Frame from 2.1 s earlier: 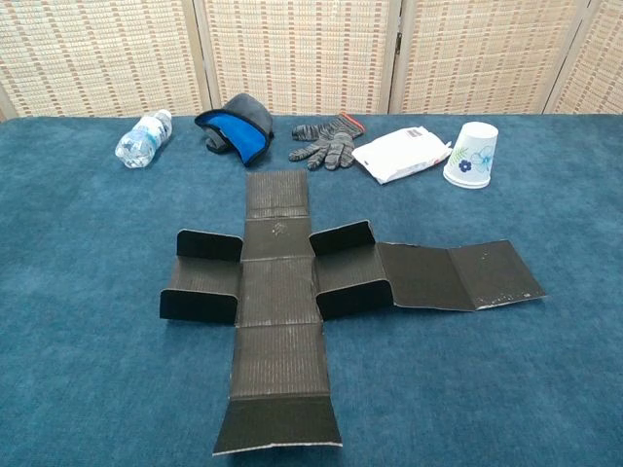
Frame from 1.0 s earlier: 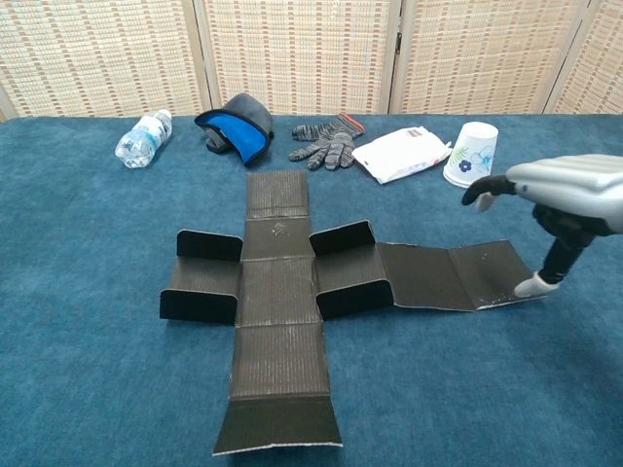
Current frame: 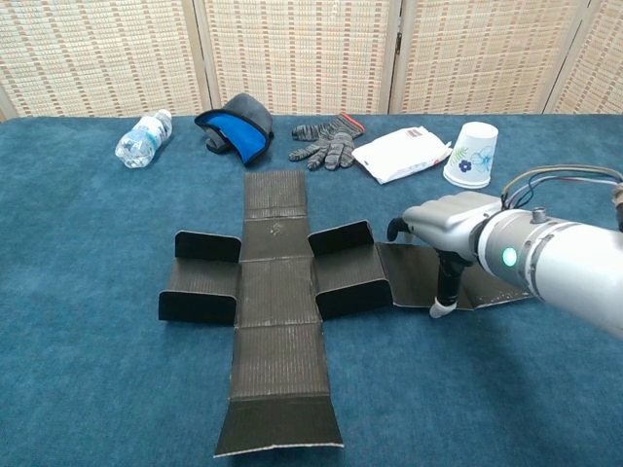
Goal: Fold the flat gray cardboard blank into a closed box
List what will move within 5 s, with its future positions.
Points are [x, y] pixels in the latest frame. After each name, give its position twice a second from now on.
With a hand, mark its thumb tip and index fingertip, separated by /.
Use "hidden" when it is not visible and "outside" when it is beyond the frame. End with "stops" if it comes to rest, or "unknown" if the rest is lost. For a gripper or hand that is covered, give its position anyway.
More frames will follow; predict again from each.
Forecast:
dark gray cardboard box: [311, 298] [310, 298] [308, 297] [302, 294] [298, 293] [297, 291] [294, 290] [290, 289] [285, 286] [279, 281] [271, 272]
left robot hand: outside outside outside outside outside [76, 264]/[128, 172] [106, 280]/[159, 191] [128, 289]/[180, 200] [149, 291]/[199, 195] [159, 285]/[214, 181] [190, 281]/[221, 178]
right robot hand: [433, 314]/[391, 238] [431, 319]/[382, 237] [429, 316]/[380, 241] [420, 311]/[375, 236] [415, 307]/[371, 232] [413, 304]/[369, 230] [406, 301]/[363, 226] [400, 298]/[356, 221] [386, 292]/[344, 214] [369, 275]/[314, 200] [349, 255]/[279, 192]

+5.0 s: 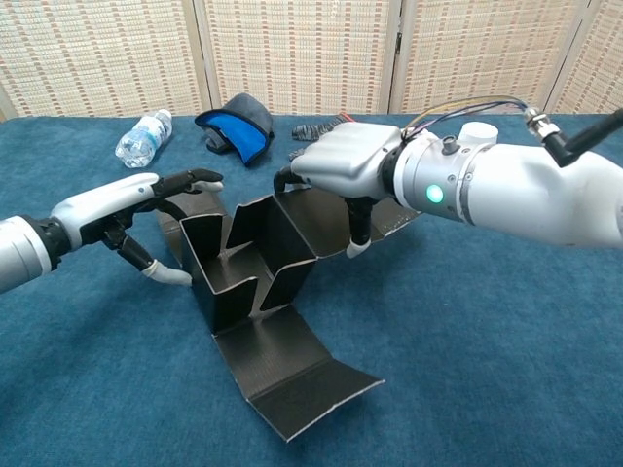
dark gray cardboard box: [271, 272] [263, 267] [261, 264] [258, 260] [257, 258] [258, 261] [258, 263] [257, 262] [240, 240] [205, 209] [178, 175]
left robot hand: [190, 281]/[221, 178] [190, 283]/[221, 181] [192, 283]/[223, 183] [198, 284]/[224, 185] [203, 283]/[226, 189] [204, 280]/[227, 195] [206, 279]/[225, 200] [206, 277]/[224, 204] [184, 268]/[200, 198] [148, 237]/[158, 179] [123, 196]/[129, 152]
right robot hand: [349, 255]/[279, 192] [332, 240]/[247, 188] [327, 230]/[237, 183] [324, 216]/[230, 175] [323, 210]/[227, 174] [326, 214]/[232, 178] [327, 217]/[234, 180] [326, 215]/[237, 177] [313, 199]/[227, 120] [362, 202]/[288, 90] [405, 219]/[347, 95]

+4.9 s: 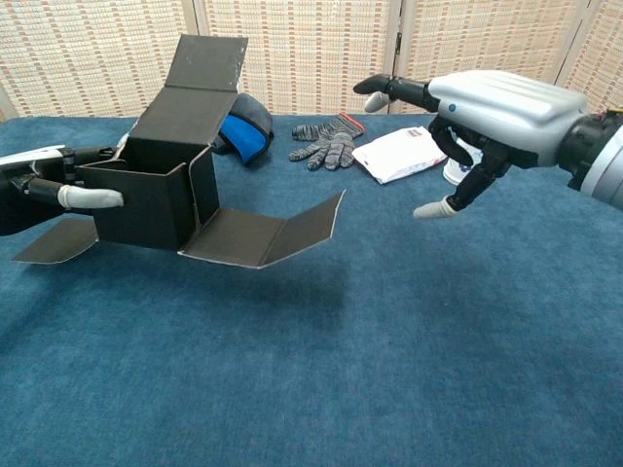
dark gray cardboard box: [176, 178] [183, 163] [184, 166] [189, 181] [201, 199] [210, 211] [215, 224] [220, 232] [223, 234] [225, 235] [229, 237]
left robot hand: [122, 199]/[128, 154] [130, 184]/[135, 146] [137, 182]/[141, 145] [146, 197]/[156, 154] [164, 222]/[180, 169] [177, 240]/[193, 180] [184, 259]/[200, 192] [188, 267]/[205, 198] [191, 272]/[206, 200] [192, 273]/[209, 199] [190, 274]/[212, 200]
right robot hand: [416, 214]/[355, 90] [362, 239]/[314, 116] [324, 219]/[286, 85] [296, 206]/[258, 68] [282, 218]/[231, 93] [274, 236]/[210, 135] [271, 255]/[209, 183] [272, 272]/[210, 215] [272, 280]/[209, 225] [276, 282]/[213, 229] [278, 286]/[215, 236]

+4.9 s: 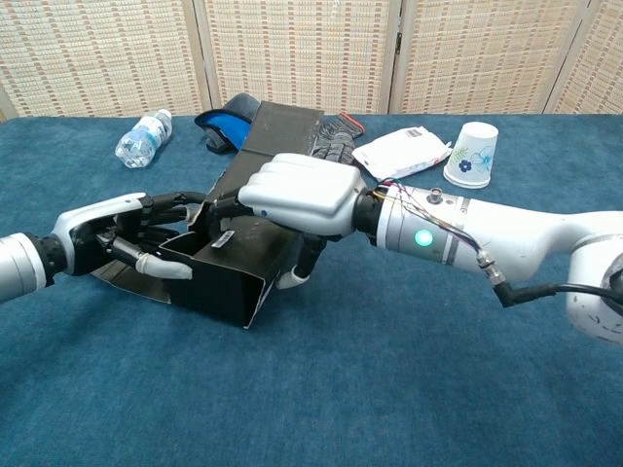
dark gray cardboard box: [228, 236] [235, 239] [242, 241] [251, 237] [256, 229] [262, 228] [254, 242] stops
left robot hand: [191, 273]/[211, 199] [189, 274]/[213, 200] [188, 274]/[213, 201] [189, 274]/[213, 201] [191, 273]/[215, 201] [191, 273]/[214, 202] [190, 275]/[211, 205] [186, 275]/[206, 204] [183, 271]/[197, 200] [173, 264]/[180, 186] [130, 234]/[127, 149]
right robot hand: [278, 285]/[214, 234] [278, 288]/[219, 243] [278, 291]/[229, 256] [283, 293]/[248, 270] [283, 287]/[260, 268] [288, 284]/[267, 265] [293, 278]/[245, 249] [298, 269]/[240, 230] [335, 228]/[282, 177] [419, 243]/[369, 183] [422, 307]/[373, 214]

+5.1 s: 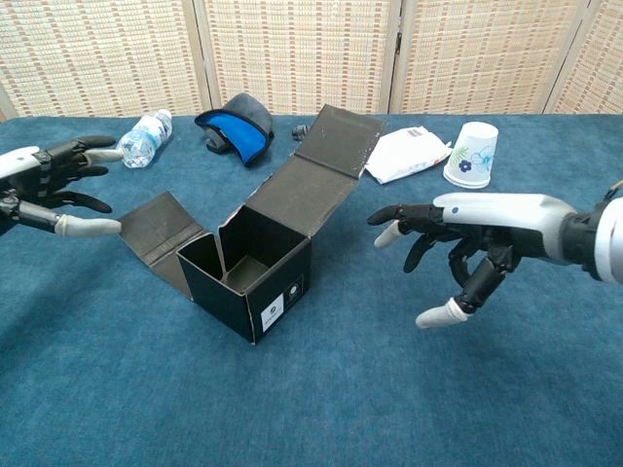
dark gray cardboard box: [252, 241] [248, 233] [239, 216] [229, 213] [227, 221] [227, 220] [227, 220] [227, 220] [242, 191] [299, 130] [291, 130]
left robot hand: [120, 227]/[115, 141] [89, 206]/[80, 119] [73, 197]/[62, 112] [71, 198]/[62, 114] [76, 197]/[69, 114] [62, 192]/[55, 108] [53, 189]/[46, 106] [49, 188]/[41, 106] [24, 173]/[8, 85] [32, 174]/[9, 70] [100, 160]/[77, 48]
right robot hand: [419, 322]/[369, 221] [346, 313]/[330, 213] [311, 271]/[310, 187] [320, 254]/[310, 171] [329, 274]/[330, 185] [294, 297]/[305, 207] [278, 292]/[291, 205] [269, 290]/[285, 208] [275, 257]/[296, 180] [325, 187]/[354, 142] [321, 184]/[351, 147]

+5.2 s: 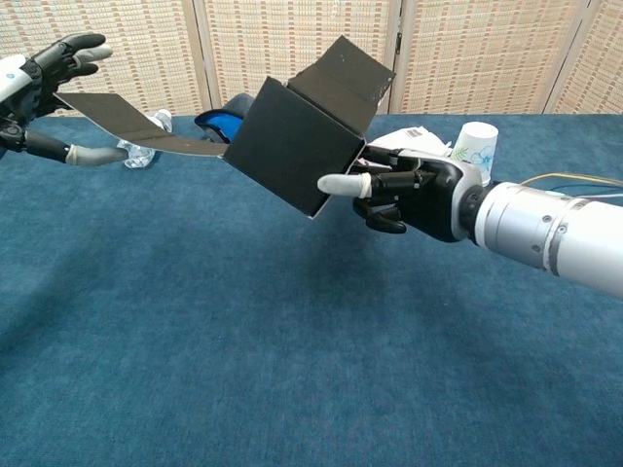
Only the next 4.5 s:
dark gray cardboard box: [288, 129] [269, 140] [247, 168] [241, 198] [242, 210] [242, 215] [240, 218] [241, 222] [241, 226] [241, 230]
left robot hand: [127, 154]/[104, 39] [131, 151]/[112, 32] [134, 163]/[128, 36] [149, 182]/[145, 54] [171, 202]/[174, 86] [187, 214]/[202, 142] [193, 216]/[211, 189] [198, 224]/[214, 210] [200, 234]/[216, 229] [202, 247]/[223, 242]
right robot hand: [319, 183]/[349, 149] [304, 200]/[333, 157] [286, 233]/[310, 174] [271, 263]/[291, 196] [267, 277]/[285, 207] [264, 283]/[282, 210] [264, 287]/[280, 212] [268, 294]/[281, 215] [273, 299]/[281, 216] [277, 304]/[281, 217]

